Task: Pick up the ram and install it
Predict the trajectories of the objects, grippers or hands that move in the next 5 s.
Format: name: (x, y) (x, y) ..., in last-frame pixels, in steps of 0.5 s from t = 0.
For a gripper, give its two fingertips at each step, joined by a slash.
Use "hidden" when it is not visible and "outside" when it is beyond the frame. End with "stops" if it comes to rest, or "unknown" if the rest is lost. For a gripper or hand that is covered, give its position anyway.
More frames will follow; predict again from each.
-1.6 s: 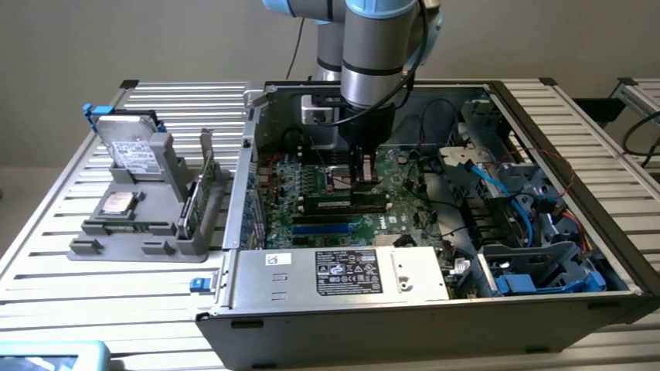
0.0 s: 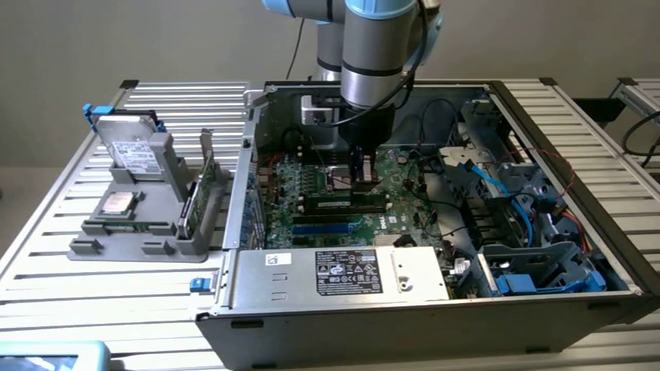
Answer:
gripper: (355, 200)/(356, 201) (355, 200)/(356, 201) (355, 195)/(356, 202) (357, 192)/(358, 199) (360, 190)/(362, 197) (363, 190)/(364, 197) (363, 190)/(364, 197) (363, 190)/(364, 197) (364, 193)/(364, 194) stops

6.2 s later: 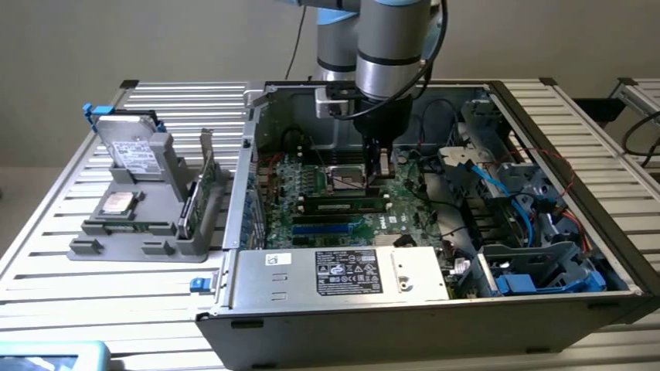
gripper: (371, 194)/(371, 194) (370, 194)/(370, 194) (370, 196)/(370, 196) (370, 197)/(370, 197) (370, 198)/(370, 198) (369, 199)/(369, 199) (369, 199)/(369, 199) (366, 198)/(366, 198) (354, 197)/(354, 197) (341, 197)/(341, 198) (336, 197)/(336, 197)

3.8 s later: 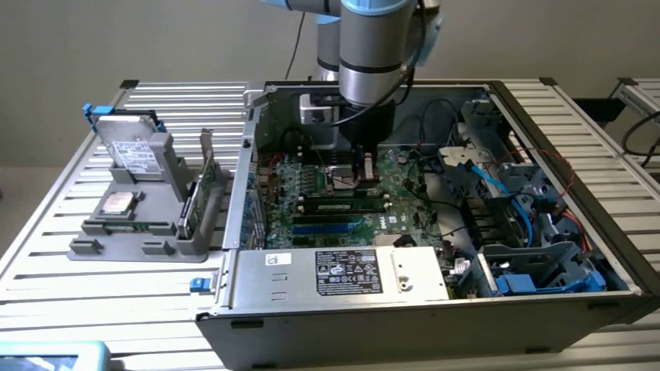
gripper: (359, 197)/(359, 197) (346, 197)/(346, 198) (337, 197)/(337, 198) (334, 197)/(334, 197) (332, 197)/(333, 197) (332, 198)/(332, 198) (332, 198)/(332, 199) (332, 200)/(332, 200) (332, 200)/(332, 200) (334, 195)/(334, 195) (338, 194)/(339, 194)

